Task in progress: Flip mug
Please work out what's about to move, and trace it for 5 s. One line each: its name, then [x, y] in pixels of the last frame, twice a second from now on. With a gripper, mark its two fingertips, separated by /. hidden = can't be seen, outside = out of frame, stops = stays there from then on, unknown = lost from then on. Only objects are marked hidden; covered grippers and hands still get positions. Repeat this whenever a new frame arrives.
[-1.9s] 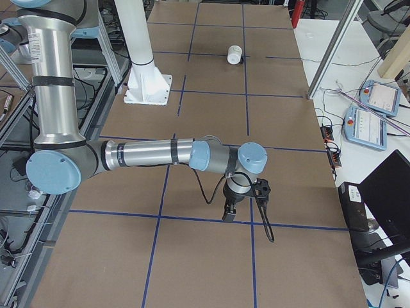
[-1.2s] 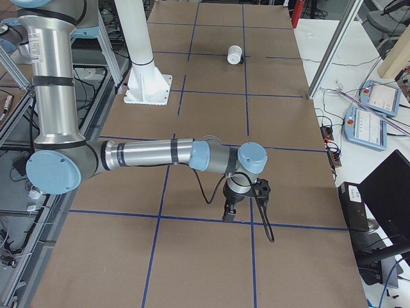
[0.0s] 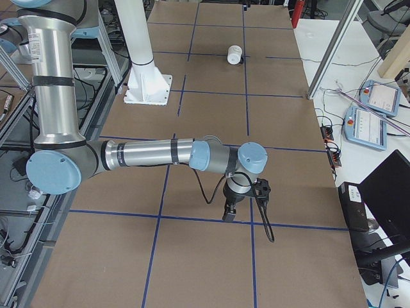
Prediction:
robot's left gripper: [245, 11]/[241, 14] [240, 24]/[238, 25] [234, 32]/[233, 32] [231, 36]/[230, 34] [231, 43]/[231, 40] [233, 46]/[234, 42] [233, 52]/[235, 48] [233, 54]/[234, 51] [233, 55]/[234, 53] stops

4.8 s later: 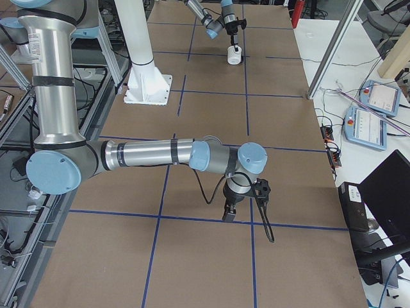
white mug with black handle: [234, 55] [234, 55] [234, 55] [233, 56] [232, 62] [230, 67] [229, 73] [226, 78] [223, 84] [222, 87] [221, 88]
robot's left gripper: [233, 55]/[233, 54] [232, 56]/[232, 55] [231, 55]/[232, 54] [231, 57]/[232, 57] [231, 63]/[232, 63] [230, 70]/[230, 70] [226, 79]/[226, 79] [224, 86]/[224, 87] [220, 91]/[219, 91] [219, 92]/[218, 94] [222, 85]/[219, 94]

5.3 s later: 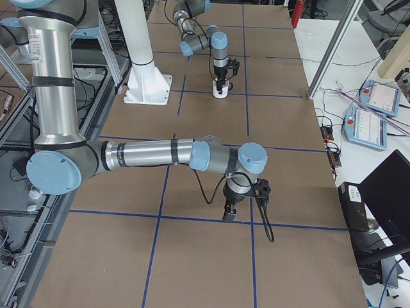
robot's left gripper: [228, 78]/[225, 86] [233, 59]/[229, 67] [243, 39]/[238, 46] [247, 29]/[242, 35] [248, 14]/[243, 20] [241, 0]/[239, 5] outside/[230, 4] outside/[224, 5] stops

